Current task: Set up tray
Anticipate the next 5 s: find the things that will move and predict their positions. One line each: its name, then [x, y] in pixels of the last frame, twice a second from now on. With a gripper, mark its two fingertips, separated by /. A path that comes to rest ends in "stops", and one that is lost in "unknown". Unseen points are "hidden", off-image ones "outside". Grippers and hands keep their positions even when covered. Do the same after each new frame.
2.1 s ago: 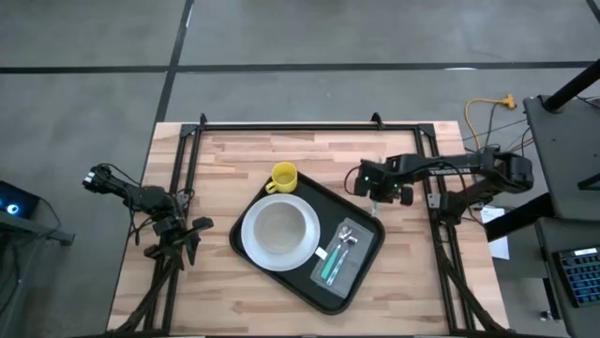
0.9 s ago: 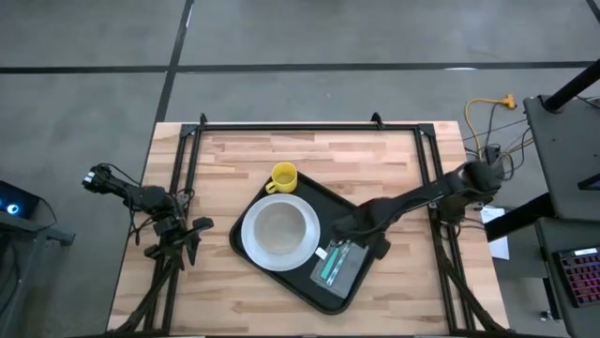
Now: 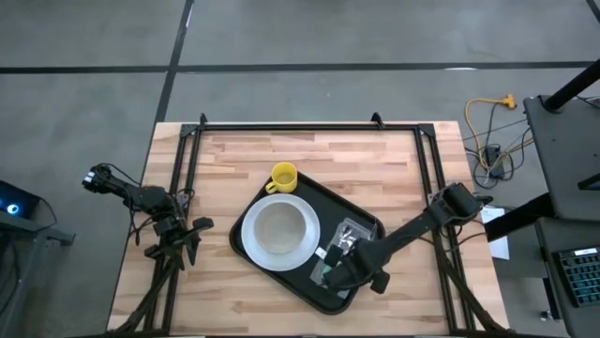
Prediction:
robot's right gripper: [352, 270]/[352, 270] [347, 273]/[348, 273] [345, 276]/[346, 276] [347, 274]/[348, 274] [345, 273]/[349, 276] [348, 269]/[354, 273] [356, 251]/[358, 246] [378, 225]/[375, 217] [377, 221]/[375, 213] [363, 209]/[361, 202] [369, 206]/[367, 199]

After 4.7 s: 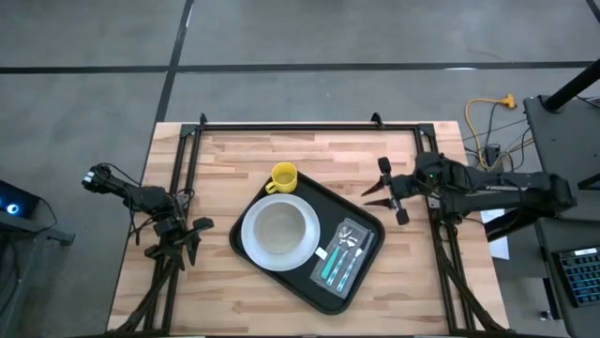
robot's right gripper: [363, 204]/[361, 197] [375, 206]/[374, 200] [385, 203]/[384, 196] [378, 201]/[378, 195] stops

